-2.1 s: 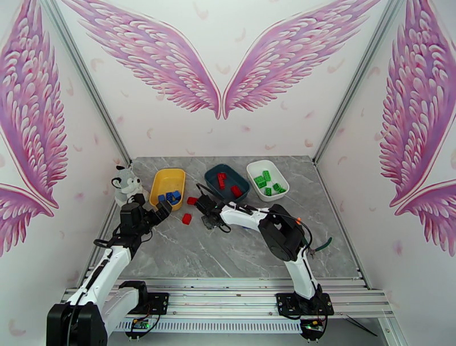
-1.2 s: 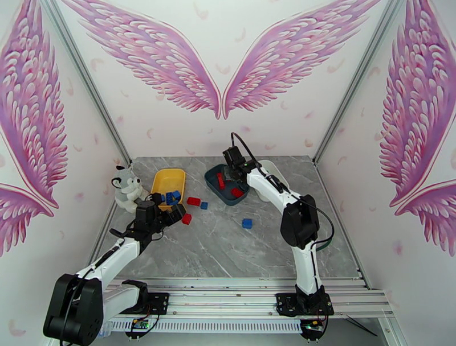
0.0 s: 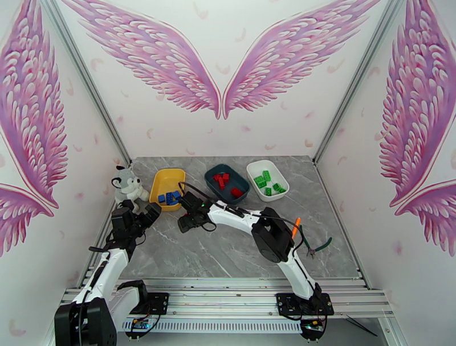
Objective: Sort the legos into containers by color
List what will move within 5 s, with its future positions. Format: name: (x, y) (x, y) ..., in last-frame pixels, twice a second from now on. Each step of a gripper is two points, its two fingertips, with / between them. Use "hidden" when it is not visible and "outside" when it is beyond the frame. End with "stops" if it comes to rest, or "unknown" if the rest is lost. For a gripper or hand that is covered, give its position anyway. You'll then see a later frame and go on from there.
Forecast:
right gripper: (184, 226)/(194, 214) (180, 225)/(191, 213) (184, 224)/(191, 215) (188, 218)/(194, 211) (191, 210)/(199, 201) (194, 201)/(205, 191) (192, 201)/(203, 191) (187, 202)/(198, 191) (188, 207)/(198, 196) (190, 208)/(197, 197) (192, 205)/(197, 196)

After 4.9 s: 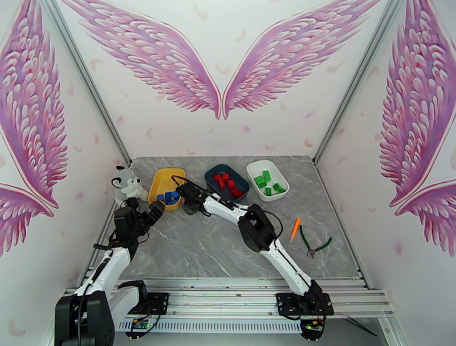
long red lego brick: hidden (207, 182) (232, 188) stops
small blue lego brick: hidden (204, 206) (204, 206) (204, 206) (204, 206) hidden hidden hidden hidden hidden (167, 196)
left gripper: (139, 201)/(158, 206) (149, 201)/(168, 207) (164, 199)/(181, 209) (181, 201)/(195, 213) (197, 201)/(206, 213) (204, 201)/(209, 211) (202, 200)/(205, 207) (199, 195)/(202, 201) (184, 188)/(189, 193) (175, 188)/(186, 195) (203, 197)/(213, 208)
right gripper: (190, 207)/(195, 199) (206, 187)/(211, 179) (229, 187)/(237, 178) (235, 196)/(249, 188) (234, 219)/(249, 208) (231, 220)/(246, 210) (230, 221)/(246, 210) (229, 221)/(245, 210) (227, 221)/(244, 210) (229, 220)/(246, 209) (243, 214)/(262, 204)

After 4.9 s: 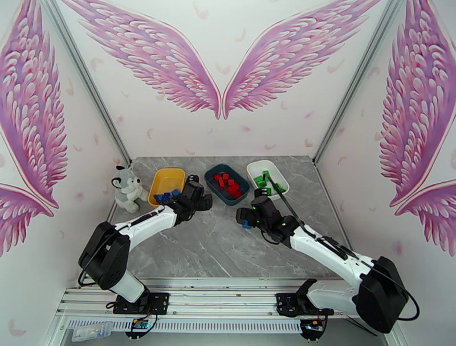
large blue lego brick: (247, 224) hidden hidden hidden hidden hidden hidden (163, 197) stops
left gripper: (197, 194)/(207, 205) (228, 209)/(235, 222) (248, 219)/(252, 230) (241, 217)/(244, 226) (213, 207)/(219, 215) (165, 188)/(176, 194) (156, 184)/(176, 189) (133, 187)/(155, 192) (126, 208)/(155, 203) (128, 207)/(157, 202) (130, 205)/(158, 201)
right gripper: (240, 214)/(258, 204) (256, 212)/(276, 204) (266, 211)/(288, 204) (264, 212)/(285, 205) (250, 217)/(270, 208) (226, 224)/(242, 213) (230, 221)/(247, 209) (256, 209)/(281, 205) (276, 202)/(304, 205) (275, 202)/(303, 204) (274, 201)/(301, 203)

